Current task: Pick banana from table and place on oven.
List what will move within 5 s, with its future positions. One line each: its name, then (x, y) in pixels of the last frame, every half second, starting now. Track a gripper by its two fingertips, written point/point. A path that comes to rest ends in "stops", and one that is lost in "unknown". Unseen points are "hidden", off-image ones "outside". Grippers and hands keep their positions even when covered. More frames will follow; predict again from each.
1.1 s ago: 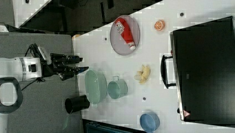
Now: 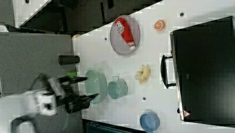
peeled toy banana: (143, 74) (143, 74) (143, 74) (144, 75) (141, 76) (126, 81) (98, 78) (98, 78) (153, 80) (184, 82) (192, 82)
black two-finger gripper: (88, 78)/(99, 94) (113, 74)/(122, 89) (135, 70)/(143, 83) (141, 69)/(148, 78) (143, 70)/(147, 76) (127, 75)/(131, 80) (98, 71)/(103, 76) (96, 71)/(103, 77) (152, 72)/(159, 79) (182, 74)/(190, 83) (191, 77)/(198, 87)

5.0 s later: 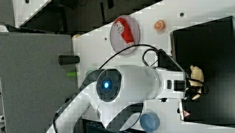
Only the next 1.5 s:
black two-finger gripper: (192, 77)/(198, 87) (155, 73)/(169, 88) (119, 71)/(134, 88) (84, 70)/(94, 86)

